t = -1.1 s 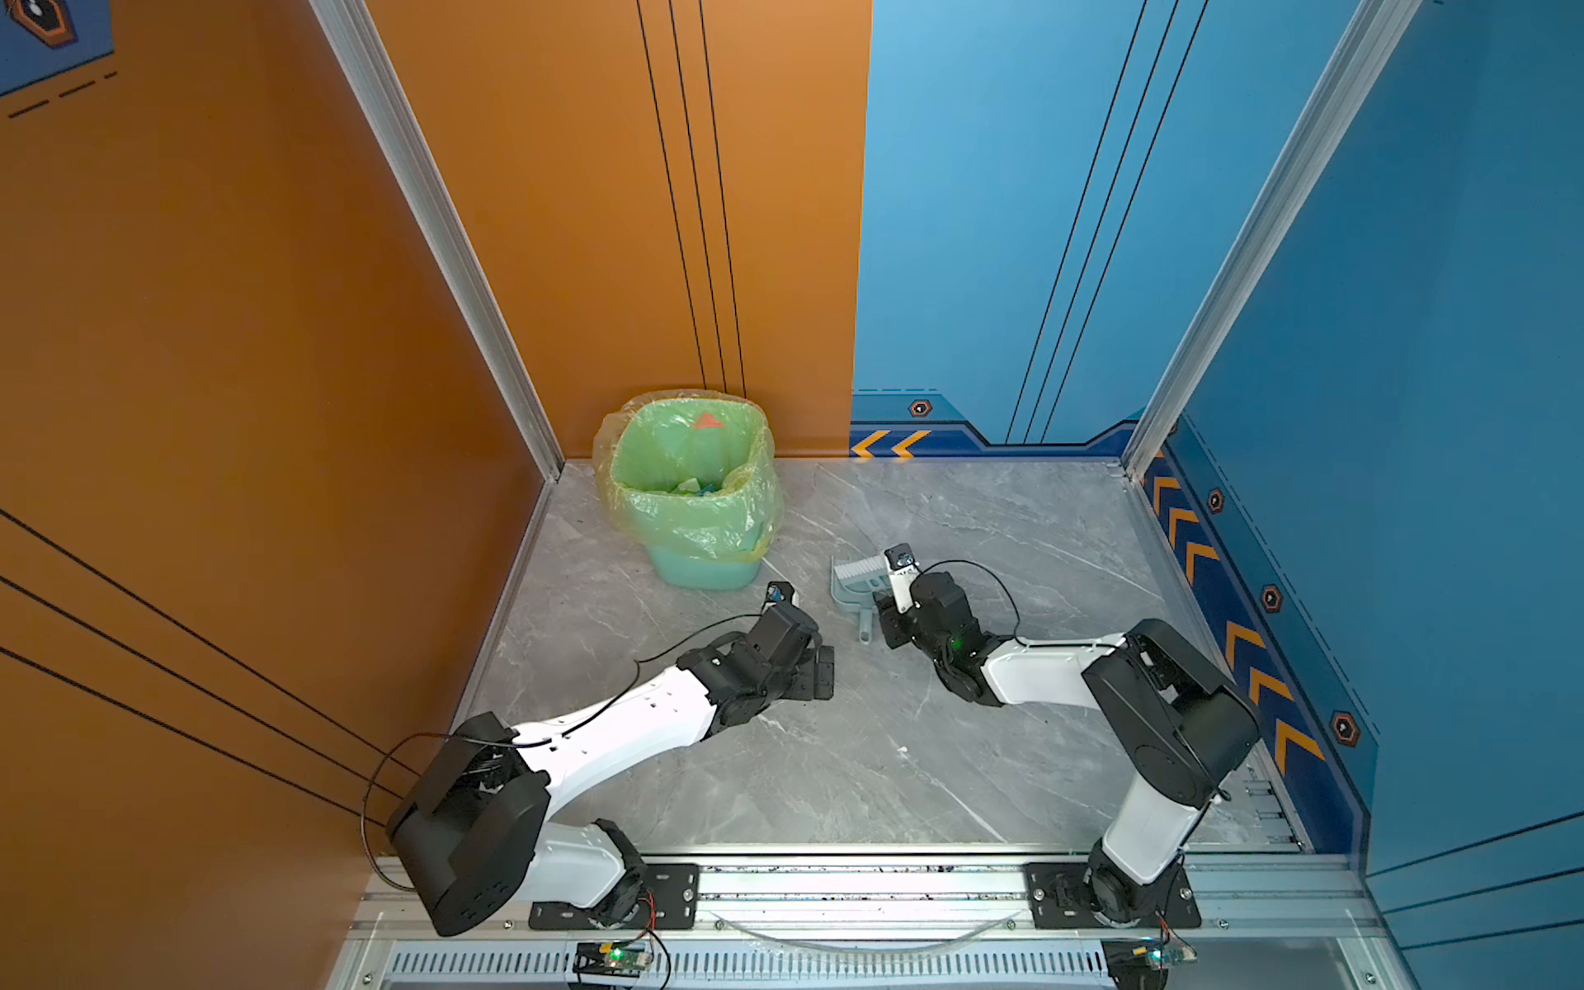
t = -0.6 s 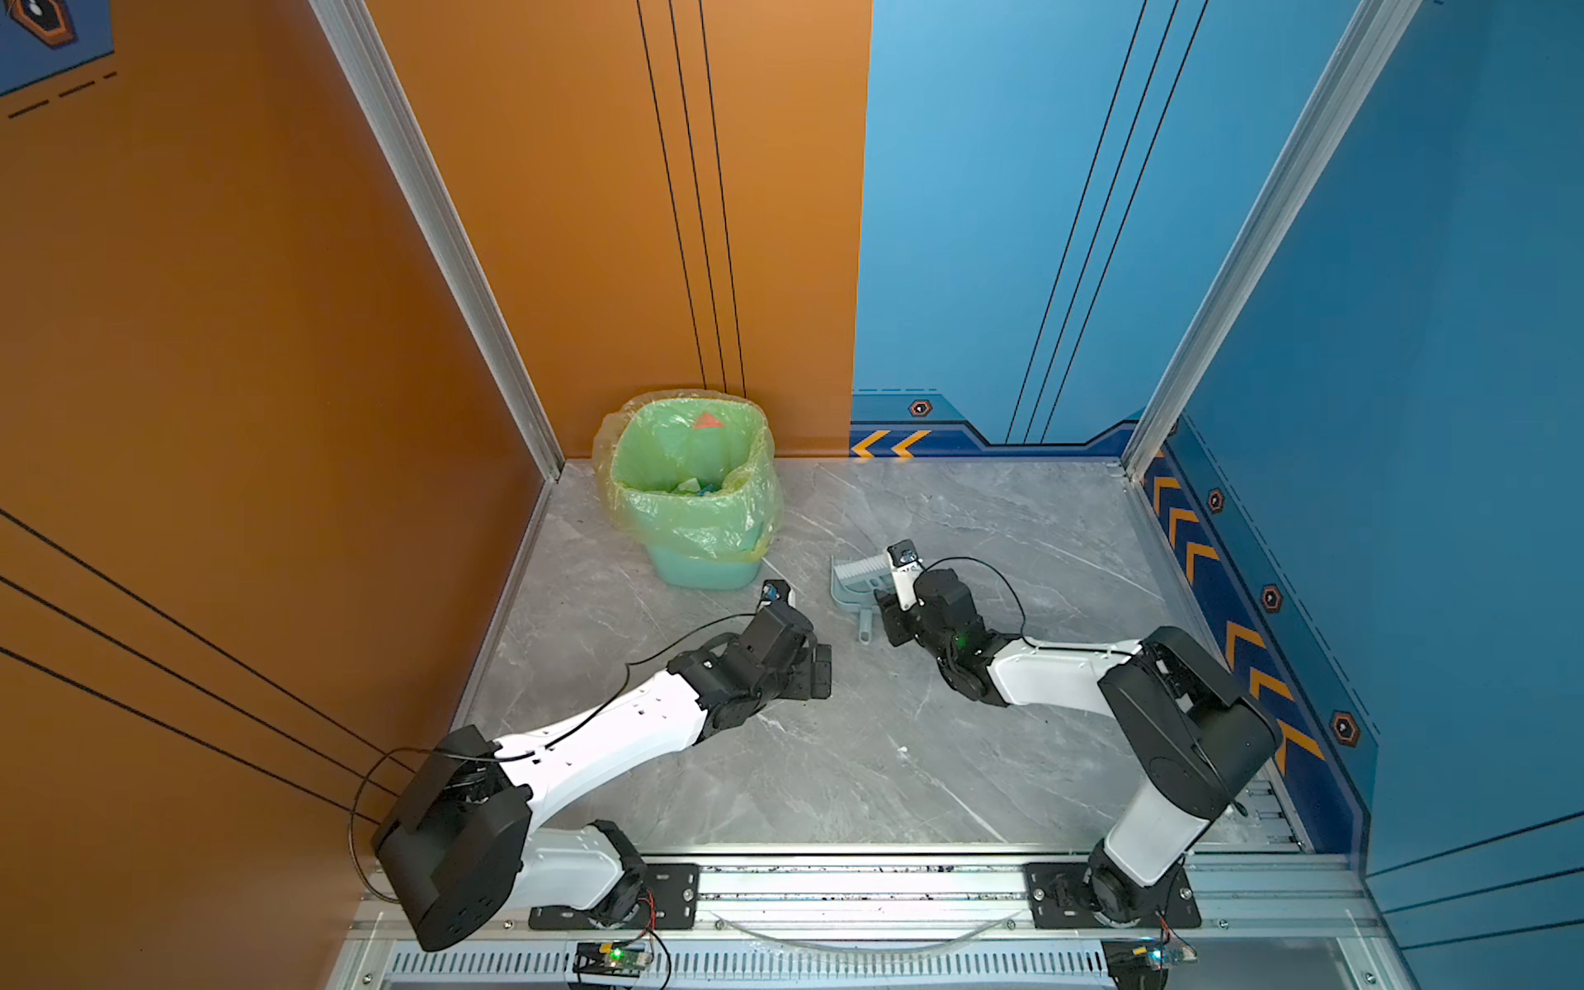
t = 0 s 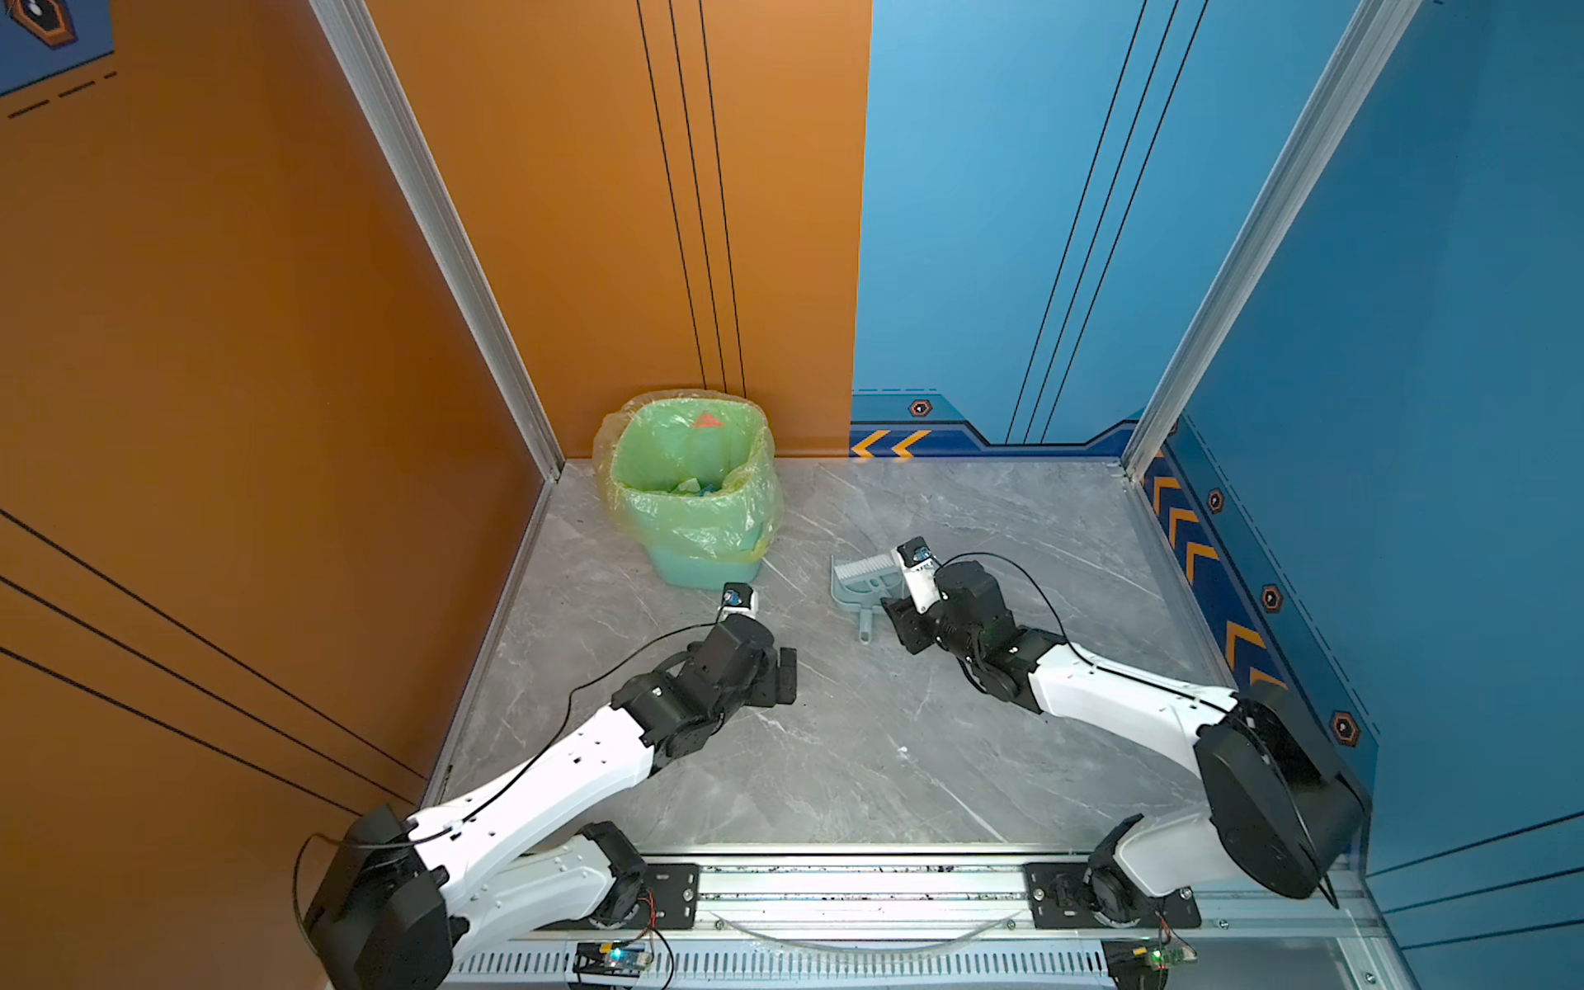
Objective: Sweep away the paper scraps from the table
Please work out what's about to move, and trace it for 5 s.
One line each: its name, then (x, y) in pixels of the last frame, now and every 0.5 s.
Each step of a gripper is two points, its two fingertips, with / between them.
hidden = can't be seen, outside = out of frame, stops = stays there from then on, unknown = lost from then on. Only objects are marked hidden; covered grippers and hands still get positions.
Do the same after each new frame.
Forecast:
robot's left gripper: (729, 653)/(792, 658) (671, 654)/(737, 653) (643, 638)/(712, 637) (631, 615)/(700, 619) (602, 616)/(670, 613) (598, 617)/(663, 615) (604, 612)/(667, 610) (610, 608)/(673, 609) (621, 607)/(681, 606) (614, 595)/(674, 590) (614, 600)/(673, 595)
robot's right gripper: (883, 602)/(910, 587) (931, 591)/(961, 577) (983, 584)/(1014, 576) (1034, 591)/(1066, 592) (1045, 595)/(1077, 599) (1033, 593)/(1065, 595) (1033, 590)/(1066, 592) (1034, 586)/(1068, 588) (1034, 586)/(1068, 588) (1031, 585)/(1073, 588) (1025, 585)/(1085, 589)

